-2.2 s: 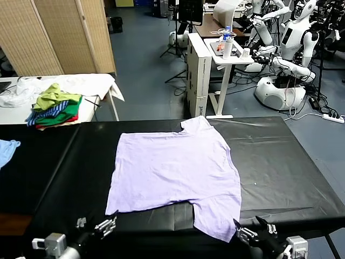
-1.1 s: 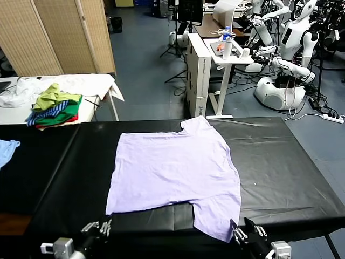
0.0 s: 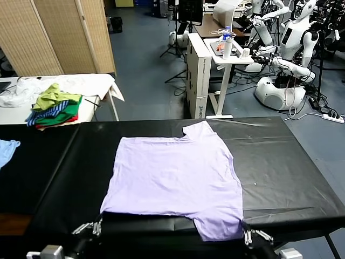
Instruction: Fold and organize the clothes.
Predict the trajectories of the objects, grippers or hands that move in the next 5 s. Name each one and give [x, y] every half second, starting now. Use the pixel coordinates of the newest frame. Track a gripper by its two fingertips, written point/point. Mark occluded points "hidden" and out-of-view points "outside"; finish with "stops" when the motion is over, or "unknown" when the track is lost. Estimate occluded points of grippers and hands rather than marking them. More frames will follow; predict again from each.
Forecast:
lavender T-shirt: [178, 178] [177, 172] [176, 164] [175, 162] [174, 163] [174, 163] [174, 163] [175, 167] [174, 175] [172, 181] [172, 181]
robot's left gripper: [106, 206]/[108, 206] [113, 187]/[115, 187] [112, 175]/[114, 175] [110, 172]/[112, 172] [99, 176]/[118, 179] [100, 184]/[121, 187] [106, 186]/[117, 187] [107, 191]/[109, 191] [101, 208]/[103, 208] [83, 214]/[103, 216] [91, 182]/[113, 182]
robot's right gripper: [239, 201]/[237, 201] [239, 176]/[237, 176] [230, 164]/[228, 164] [225, 165]/[223, 165] [241, 176]/[220, 180] [243, 185]/[222, 189] [236, 186]/[226, 188] [236, 195]/[234, 196] [237, 205]/[235, 206] [249, 202]/[227, 210] [247, 163]/[226, 168]

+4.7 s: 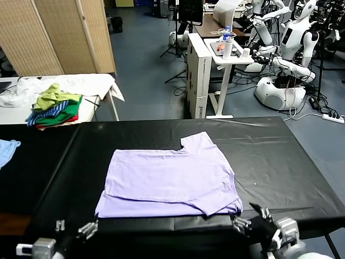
lavender T-shirt: [172, 181] [172, 181] [172, 181] [172, 181] [172, 181] [172, 181] [172, 181] [171, 179] [170, 181] [170, 186] [170, 190]
robot's left gripper: [77, 207]/[102, 208] [94, 169]/[115, 168] [97, 147]/[116, 147] [105, 145]/[122, 145] [108, 148]/[124, 148] [114, 151]/[123, 151] [118, 150]/[120, 150] [113, 146]/[115, 146] [108, 154]/[109, 154] [110, 170]/[111, 170] [110, 181]/[112, 181]
robot's right gripper: [248, 186]/[225, 192] [242, 151]/[223, 155] [233, 137]/[215, 140] [224, 136]/[207, 139] [222, 139]/[206, 141] [220, 140]/[206, 142] [213, 139]/[211, 139] [215, 132]/[213, 132] [224, 142]/[223, 143] [229, 168]/[228, 168] [229, 177]/[227, 178]

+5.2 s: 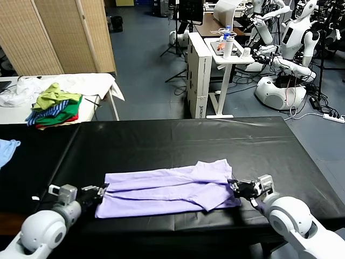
robot's left gripper: [110, 183]/[112, 183] [106, 183]/[108, 184] [101, 188]/[110, 191] [95, 172]/[115, 176] [98, 175]/[118, 175] [104, 178]/[116, 179] [114, 175]/[116, 175] [117, 167]/[123, 168] [99, 173]/[118, 174] [97, 181]/[116, 179] [108, 184]/[114, 183]
robot's right gripper: [228, 178]/[227, 178] [227, 178]/[226, 178] [233, 177]/[223, 181] [241, 159]/[221, 164] [233, 156]/[215, 158] [223, 161]/[216, 162] [226, 161]/[224, 161] [228, 162]/[217, 163] [240, 156]/[221, 159] [249, 155]/[228, 159] [248, 155]/[227, 158]

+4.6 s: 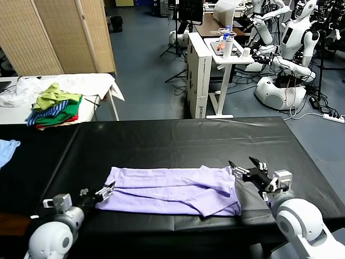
lavender T-shirt: [171, 191] [166, 191] [149, 190] [125, 189] [129, 189] [141, 187] [145, 188] stops
robot's left gripper: [98, 182]/[117, 180] [110, 184]/[114, 183] [95, 179]/[98, 179] [54, 177]/[58, 177] [106, 174]/[109, 174] [146, 175]/[148, 175] [160, 174]/[162, 174] [164, 175]/[167, 175] [165, 180]/[182, 178] [128, 160]/[148, 160] [109, 164]/[131, 164]
robot's right gripper: [249, 155]/[229, 159] [248, 154]/[227, 158] [247, 157]/[226, 160] [244, 161]/[222, 165] [251, 172]/[229, 174] [250, 180]/[228, 182] [249, 183]/[227, 185] [245, 185]/[223, 187] [231, 182]/[210, 188] [195, 176]/[177, 191] [160, 176]/[145, 196]

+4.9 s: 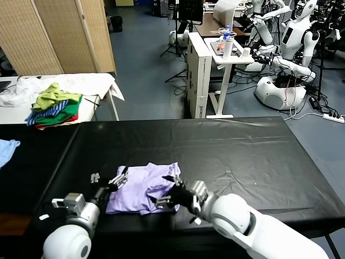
lavender T-shirt: [145, 189] [145, 189] [145, 189] [145, 189] [145, 189] [145, 189] [145, 189] [145, 189] [143, 189] [116, 186] [92, 186]
robot's left gripper: [110, 163]/[132, 164] [107, 167]/[130, 167] [108, 168]/[130, 167] [109, 170]/[131, 170] [108, 171]/[130, 170] [106, 173]/[126, 172] [108, 181]/[127, 178] [110, 184]/[126, 179] [119, 183]/[125, 180] [105, 177]/[107, 177] [60, 164]/[63, 164]
robot's right gripper: [164, 176]/[149, 194] [153, 180]/[142, 195] [152, 186]/[151, 188] [172, 190]/[166, 198] [188, 185]/[172, 203] [206, 175]/[187, 188] [223, 172]/[203, 182] [223, 173]/[203, 182] [223, 172]/[203, 181] [223, 174]/[203, 183] [221, 176]/[201, 184]

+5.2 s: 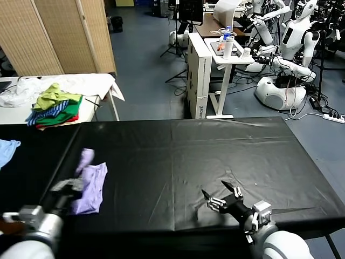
lavender T-shirt: [88, 186] [129, 179] [148, 180] [163, 181] [164, 181] [163, 181] [161, 180] [160, 176] [186, 168] [218, 165] [229, 166]
robot's left gripper: [62, 163]/[65, 163] [130, 170]/[132, 169] [177, 174]/[179, 174] [186, 179]/[189, 179] [179, 168]/[199, 170] [126, 149]/[148, 159] [108, 148]/[131, 157] [104, 151]/[127, 160] [101, 155]/[124, 164] [99, 158]/[121, 166] [103, 162]/[126, 169]
robot's right gripper: [220, 178]/[200, 187] [223, 185]/[202, 193] [224, 186]/[203, 193] [228, 182]/[208, 189] [223, 180]/[203, 184] [201, 181]/[182, 183] [184, 182]/[176, 183] [177, 170]/[175, 170] [176, 157]/[174, 157] [242, 152]/[240, 152] [266, 153]/[252, 156]

